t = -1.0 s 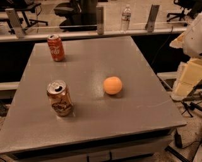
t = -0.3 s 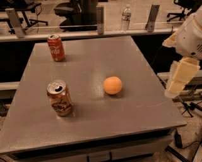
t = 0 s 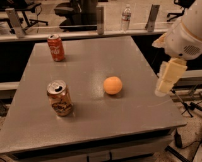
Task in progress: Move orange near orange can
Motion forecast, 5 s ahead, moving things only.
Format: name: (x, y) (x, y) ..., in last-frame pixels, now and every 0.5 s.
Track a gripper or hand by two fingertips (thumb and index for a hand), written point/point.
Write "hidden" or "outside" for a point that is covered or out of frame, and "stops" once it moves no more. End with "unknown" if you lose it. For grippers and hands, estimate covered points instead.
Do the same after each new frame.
orange fruit: (113, 85) (113, 85) (113, 85) (113, 85) (113, 85) (113, 85) (113, 85) (112, 88) (109, 85) (98, 86) (90, 90)
robot gripper with yellow fingers: (159, 95)/(153, 45) (146, 95)/(139, 48) (136, 97)/(129, 52) (128, 101)/(120, 58) (120, 104)/(112, 63) (118, 104)/(110, 68) (116, 104)/(108, 72) (112, 98)/(107, 80) (109, 95)/(104, 78) (99, 96)/(93, 79) (91, 101)/(85, 83)
human hand on the right: outside outside outside outside (56, 3)/(61, 2) (60, 7)/(64, 7) (63, 12)/(68, 11) (68, 11)/(74, 12) (68, 9)/(76, 14) (72, 10)/(81, 14) (73, 10)/(83, 14)
human hand on the left: outside outside outside outside outside outside (39, 2)/(36, 3) (42, 4)/(39, 6) (45, 8)/(43, 14) outside outside

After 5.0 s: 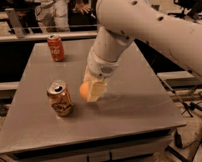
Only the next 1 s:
orange fruit: (90, 90) (87, 94) (86, 97)
robot gripper with yellow fingers: (91, 101)/(85, 83) (88, 105)/(82, 87) (87, 107)/(81, 89)
human hand on the right: (73, 10)/(83, 14) (78, 9)/(86, 14) outside

